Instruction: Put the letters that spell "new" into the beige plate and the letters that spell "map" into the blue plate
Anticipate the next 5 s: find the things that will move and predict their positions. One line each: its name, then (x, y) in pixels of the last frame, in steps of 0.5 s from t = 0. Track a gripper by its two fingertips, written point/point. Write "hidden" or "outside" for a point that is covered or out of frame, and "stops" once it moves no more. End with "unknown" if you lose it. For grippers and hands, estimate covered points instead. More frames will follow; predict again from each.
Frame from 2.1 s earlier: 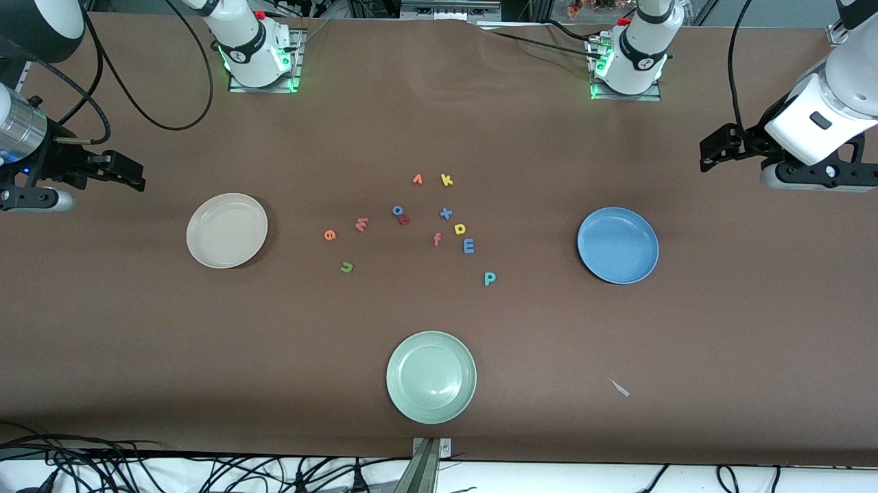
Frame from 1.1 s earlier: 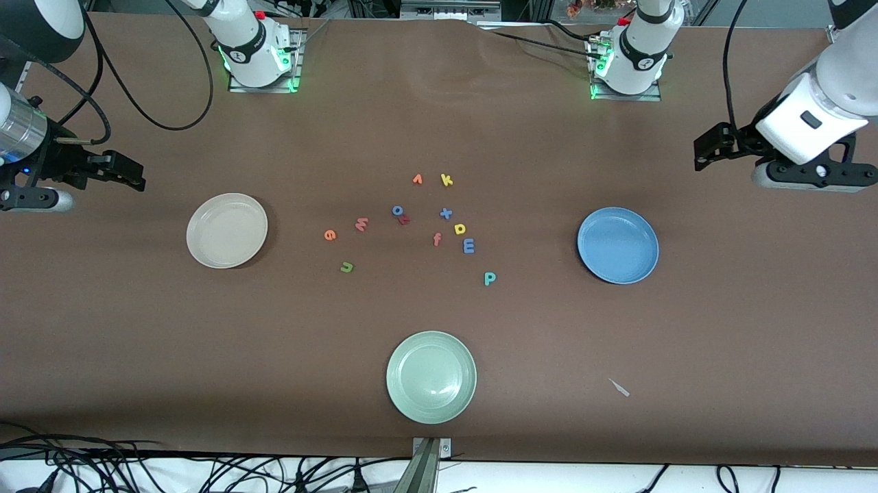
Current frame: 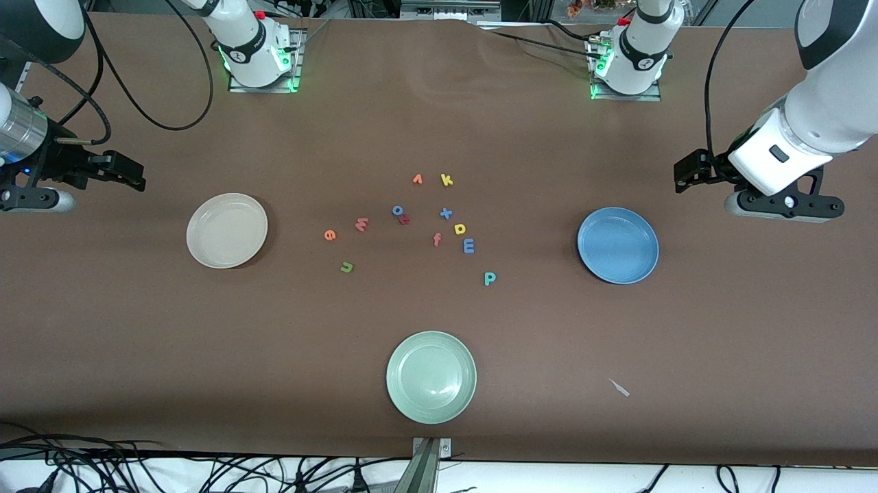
robot's left gripper: (679, 187)/(733, 192) (683, 188)/(737, 192) (686, 188)/(740, 192) (687, 183)/(742, 188) (687, 179)/(742, 183) (685, 169)/(739, 173) (684, 168)/(738, 172) (682, 169)/(736, 174) (651, 185)/(701, 193) (561, 229)/(604, 241) (508, 255)/(547, 259)

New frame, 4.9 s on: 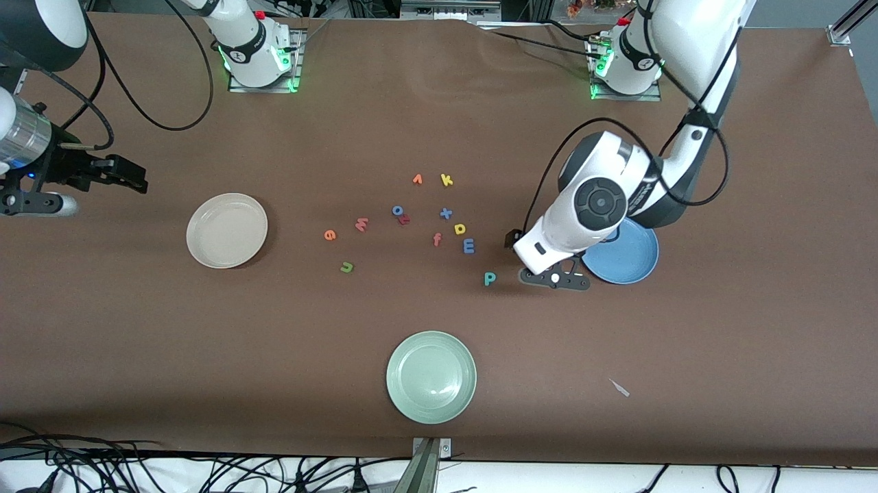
teal letter p: (490, 278) hidden hidden hidden hidden hidden hidden hidden hidden (606, 253) (606, 253)
robot's left gripper: (516, 248)/(556, 254) (471, 258)/(508, 260) (469, 266)/(505, 266) (476, 270)/(502, 272) (484, 279)/(503, 280) (494, 282)/(505, 283) (545, 266)/(557, 269) (614, 260)/(625, 265) (587, 244)/(612, 257) (511, 233)/(549, 242) (461, 238)/(497, 239)
robot's right gripper: (92, 187)/(144, 189) (160, 228)/(207, 226) (214, 252)/(257, 248) (264, 246)/(302, 247) (272, 243)/(310, 245) (288, 235)/(325, 239) (301, 231)/(335, 236) (313, 234)/(344, 237) (318, 235)/(342, 237) (324, 236)/(336, 238) (325, 237)/(336, 238)

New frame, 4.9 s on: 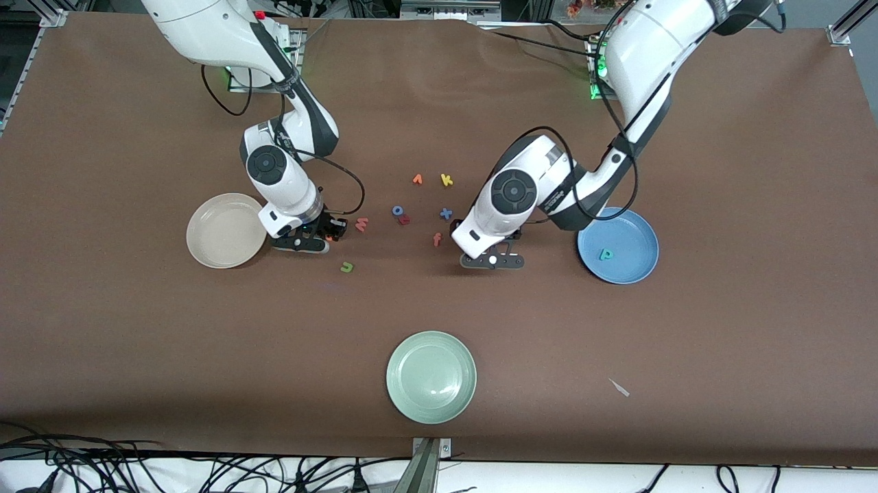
orange letter e: (329, 234) (307, 241) hidden hidden hidden (233, 236) hidden hidden hidden (233, 236) (233, 236)
robot's left gripper: (462, 235)/(499, 237) (456, 244)/(492, 245) (456, 248)/(489, 250) (454, 243)/(479, 246) (465, 247)/(475, 248) (545, 258)/(556, 260) (610, 256)/(621, 260) (579, 241)/(608, 254) (508, 220)/(547, 223) (469, 238)/(505, 230) (462, 237)/(495, 227)
robot's right gripper: (325, 237)/(335, 238) (310, 240)/(321, 242) (252, 247)/(264, 247) (218, 238)/(230, 239) (212, 227)/(230, 229) (211, 231)/(249, 235) (257, 231)/(293, 237) (290, 233)/(326, 240) (322, 233)/(356, 241) (337, 226)/(370, 234) (342, 222)/(371, 230)

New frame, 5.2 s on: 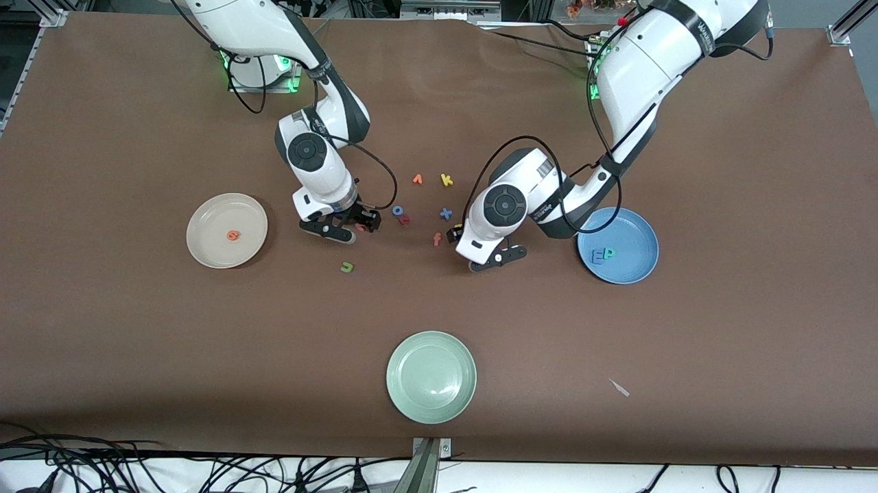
yellow letter a: (460, 229) hidden hidden hidden hidden hidden hidden hidden (634, 259) stops
red letter w: (362, 225) (362, 225) (325, 230) (287, 235) hidden hidden hidden hidden (248, 231) stops
robot's left gripper: (458, 236)/(492, 225) (446, 226)/(478, 219) (452, 226)/(466, 224) (457, 225)/(467, 223) (512, 217)/(523, 216) (602, 239)/(613, 240) (624, 246)/(648, 251) (636, 249)/(680, 257) (686, 222)/(741, 227) (696, 210)/(751, 210) (691, 192)/(744, 191)
robot's right gripper: (348, 222)/(371, 229) (359, 224)/(369, 227) (350, 229)/(359, 232) (283, 232)/(293, 234) (236, 226)/(247, 227) (225, 225)/(254, 227) (271, 231)/(307, 238) (314, 245)/(348, 257) (328, 258)/(361, 269) (331, 263)/(361, 273) (341, 266)/(360, 273)

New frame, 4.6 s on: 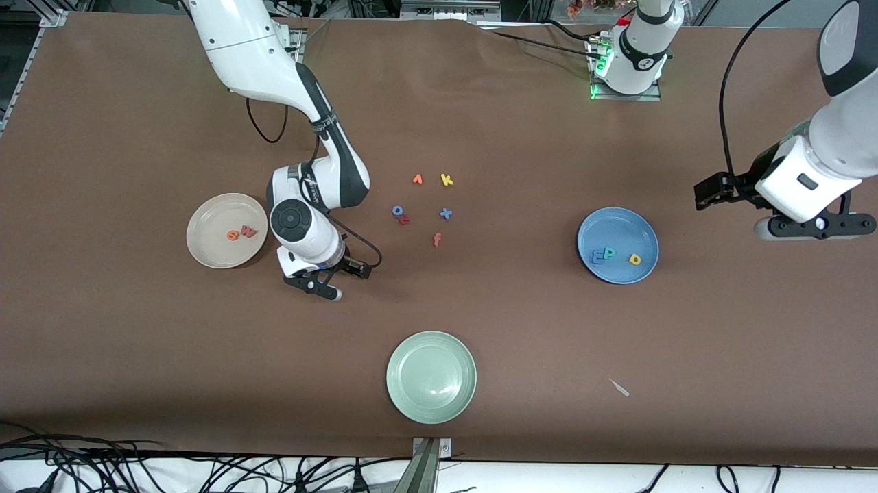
robot's left gripper: (699, 203)/(753, 202) (687, 188)/(740, 187) stops
robot's right gripper: (333, 264)/(362, 274) (343, 267)/(358, 272) (347, 265)/(356, 268) (299, 257)/(309, 259) (263, 239)/(273, 241) (238, 235)/(250, 237) (227, 230)/(264, 236) (225, 230)/(265, 234) (200, 228)/(241, 228) (155, 199)/(201, 197) (131, 172)/(180, 170)

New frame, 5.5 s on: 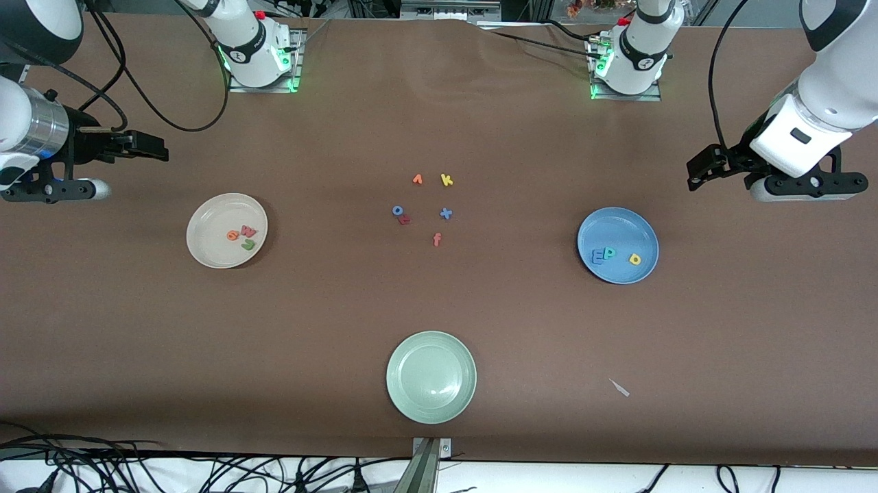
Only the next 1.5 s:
robot's right gripper: (117, 158)/(165, 156) (110, 158)/(158, 156) (104, 159)/(152, 158) (101, 171)/(150, 170)

